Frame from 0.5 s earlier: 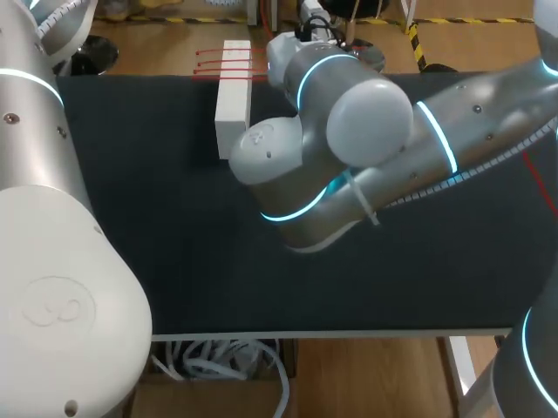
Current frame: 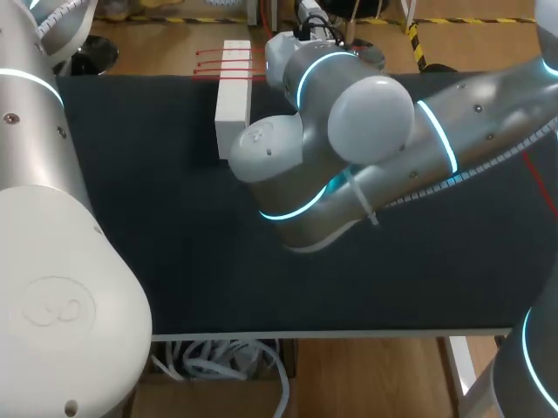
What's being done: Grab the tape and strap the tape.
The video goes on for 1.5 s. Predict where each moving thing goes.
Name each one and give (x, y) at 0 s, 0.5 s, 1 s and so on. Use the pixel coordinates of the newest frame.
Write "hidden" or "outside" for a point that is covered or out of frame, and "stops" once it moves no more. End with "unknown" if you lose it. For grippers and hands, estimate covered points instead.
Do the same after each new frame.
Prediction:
robot's left gripper: outside outside (149, 11) (134, 47)

